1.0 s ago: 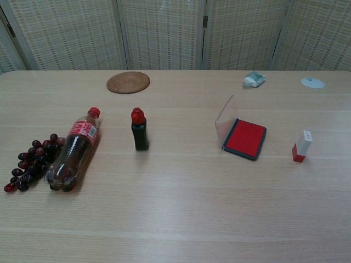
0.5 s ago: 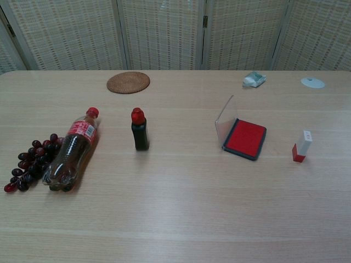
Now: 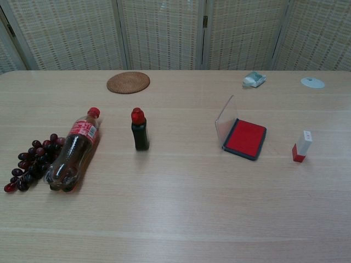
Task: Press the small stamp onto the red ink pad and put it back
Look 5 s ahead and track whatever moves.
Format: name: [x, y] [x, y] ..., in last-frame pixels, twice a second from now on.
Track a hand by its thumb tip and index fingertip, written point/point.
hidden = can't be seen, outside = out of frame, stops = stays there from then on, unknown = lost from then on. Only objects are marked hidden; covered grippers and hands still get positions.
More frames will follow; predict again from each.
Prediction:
small white stamp with red base: [302, 146] [302, 146] [302, 146] [302, 146] [302, 146] [302, 146] [302, 146] [301, 146] [295, 136] [281, 126] [264, 128]
right robot hand: outside outside [348, 148]/[341, 112] [338, 148]/[335, 115] [319, 145]/[318, 117] [310, 146]/[310, 122] [307, 150]/[306, 129] [304, 149]/[304, 132] [298, 138]/[298, 123] [283, 127]/[284, 113] [265, 127]/[267, 114]

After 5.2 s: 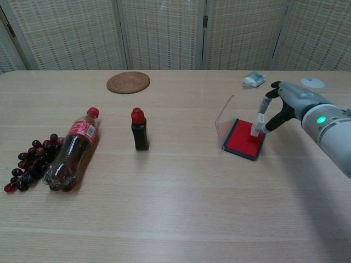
small white stamp with red base: [257, 129] [254, 129] [256, 128] [257, 128] [263, 122] [286, 130] [298, 144] [295, 148] [297, 148] stops
right robot hand: [258, 128]/[260, 115] [254, 129]/[257, 116] [256, 129]/[259, 116] [257, 129]/[260, 115] [264, 123]/[267, 109] [287, 131]/[290, 115] [300, 145]/[303, 129] [295, 152]/[298, 136] [298, 149]/[297, 125] [318, 145]/[311, 107] [344, 142]/[331, 91]

